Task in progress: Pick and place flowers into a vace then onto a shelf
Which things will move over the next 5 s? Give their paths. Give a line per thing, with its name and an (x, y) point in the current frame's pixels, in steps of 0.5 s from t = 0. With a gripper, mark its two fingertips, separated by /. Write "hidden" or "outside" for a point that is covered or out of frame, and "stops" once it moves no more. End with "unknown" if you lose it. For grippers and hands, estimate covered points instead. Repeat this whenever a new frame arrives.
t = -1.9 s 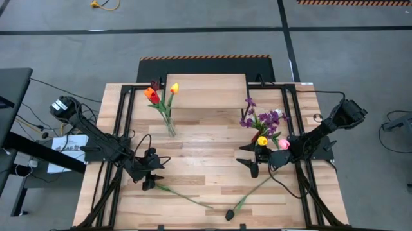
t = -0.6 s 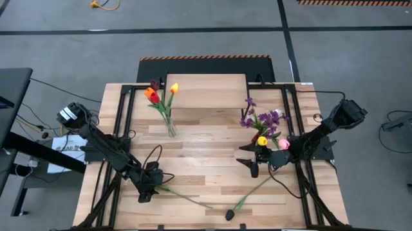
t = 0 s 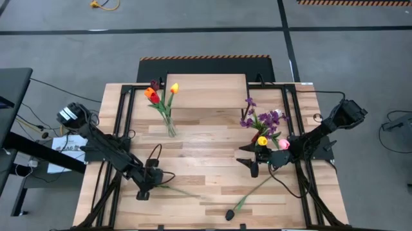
black tulip with green stem: (172, 189) (176, 167) (179, 143) (175, 111) (158, 96) (158, 85) (154, 88) (149, 91) (146, 92) (151, 92) (157, 92)
robot's left gripper: (155, 184)/(155, 185) (160, 159)/(160, 160) (162, 128)/(162, 128) (156, 98)/(156, 98) (143, 80)/(143, 80) (142, 67)/(142, 67) (140, 70)/(140, 70) (136, 72)/(136, 72) (133, 72)/(132, 72) (140, 75)/(140, 75) (144, 75)/(144, 75)

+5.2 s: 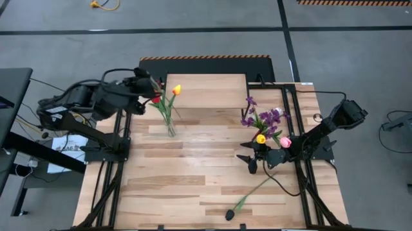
black tulip with green stem: (159, 92) (175, 122) (186, 147) (193, 159) (200, 166) (207, 172) (207, 172) (206, 168) stops
robot's left gripper: (149, 75)/(148, 75) (166, 102)/(165, 102) (184, 123)/(184, 122) (187, 141)/(187, 141) (204, 151)/(204, 150) (207, 155)/(207, 154) (208, 156)/(207, 156) (208, 156)/(208, 156) (207, 158)/(207, 158) (206, 157)/(206, 157) (208, 164)/(204, 161)
robot's right gripper: (237, 155)/(240, 145) (234, 159)/(235, 148) (234, 179)/(231, 165) (236, 194)/(230, 177) (216, 184)/(214, 167) (208, 182)/(207, 165) (206, 175)/(205, 159) (205, 170)/(205, 170) stops

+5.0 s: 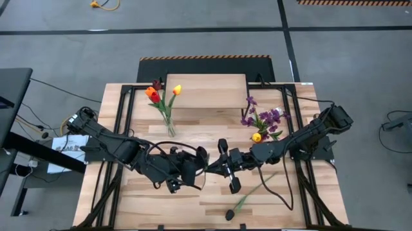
black tulip with green stem: (205, 166) (204, 162) (204, 158) (203, 155) (202, 152) (203, 151) (203, 151) (202, 150) (202, 149) (202, 149) (192, 145)
robot's left gripper: (208, 164)/(204, 161) (203, 159)/(199, 157) (188, 127)/(189, 138) (200, 136)/(202, 147) (194, 141)/(195, 153) (203, 139)/(204, 150) (202, 147)/(202, 158) (203, 145)/(203, 156) (208, 143)/(209, 154) (208, 146)/(208, 151) (205, 147)/(205, 147)
robot's right gripper: (204, 170)/(204, 170) (203, 168)/(203, 168) (203, 163)/(203, 163) (202, 159)/(202, 159) (201, 155)/(201, 155) (201, 156)/(201, 156) (201, 154)/(201, 154) (201, 154)/(201, 154) (201, 154)/(201, 154) (201, 155)/(201, 154) (201, 162)/(201, 150)

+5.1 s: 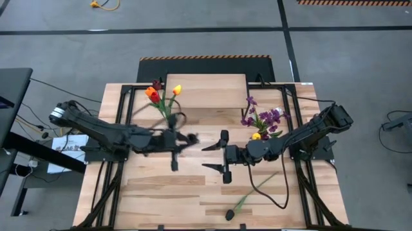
black tulip with green stem: (191, 144) (158, 121) (153, 117) (156, 119) (159, 120) (160, 124) (162, 128) stops
robot's left gripper: (200, 142)/(200, 142) (167, 117)/(167, 117) (160, 113)/(160, 113) (163, 116)/(163, 116) (164, 115)/(164, 115) (164, 119)/(164, 119) (163, 119)/(166, 122) (161, 117)/(168, 125) (152, 119)/(160, 128) (148, 133)/(153, 143) (150, 139)/(153, 150)
robot's right gripper: (202, 164)/(202, 151) (203, 169)/(202, 155) (203, 170)/(203, 155) (203, 170)/(202, 155) (203, 170)/(203, 155) (203, 170)/(203, 155) (203, 170)/(203, 155) (203, 170)/(203, 155) (204, 171)/(203, 157) (217, 177)/(214, 164) (236, 195)/(232, 183)

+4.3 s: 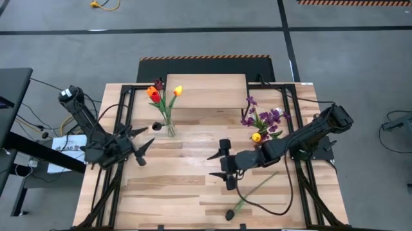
black tulip with green stem: (163, 129) (163, 129) (163, 129) (163, 129) (163, 129) (163, 129) (163, 129) (163, 129) (170, 126) (175, 124) (175, 124)
black tulip with green stem: (248, 196) (248, 196) (248, 196) (248, 196) (248, 196) (241, 195) (224, 191) (203, 188) (195, 181) (190, 173) (186, 173)
robot's left gripper: (148, 128)/(155, 138) (149, 137)/(153, 149) (150, 141)/(154, 152) (152, 144)/(154, 156) (152, 146)/(154, 158) (154, 150)/(154, 162) (154, 153)/(154, 165) (167, 159)/(165, 171) (168, 166)/(165, 180) stops
robot's right gripper: (209, 173)/(207, 160) (231, 188)/(227, 175) (240, 204)/(236, 193) (242, 214)/(240, 206) (241, 209)/(239, 202) (234, 203)/(234, 203) (205, 205)/(205, 205) (181, 192)/(181, 192) (178, 176)/(178, 176) (176, 170)/(176, 170) (172, 168)/(172, 168)

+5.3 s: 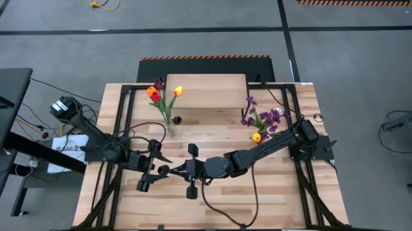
black tulip with green stem: (184, 173) (184, 174) (184, 174) (176, 170) (168, 166) (158, 146) (154, 129) (158, 120) (159, 117) (158, 114) (157, 113)
robot's left gripper: (172, 163)/(168, 176) (180, 165)/(177, 179) (179, 171)/(179, 174) (180, 171)/(180, 171) (169, 168)/(169, 168) (154, 142)/(154, 142) (148, 121)/(148, 121) (159, 111)/(159, 111) (160, 104)/(160, 104) (157, 102)/(157, 102) (153, 98)/(153, 98)
robot's right gripper: (170, 171)/(170, 171) (170, 173)/(170, 173) (171, 173)/(171, 173) (171, 178)/(171, 169) (173, 180)/(174, 166) (174, 180)/(176, 167) (175, 183)/(177, 169) stops

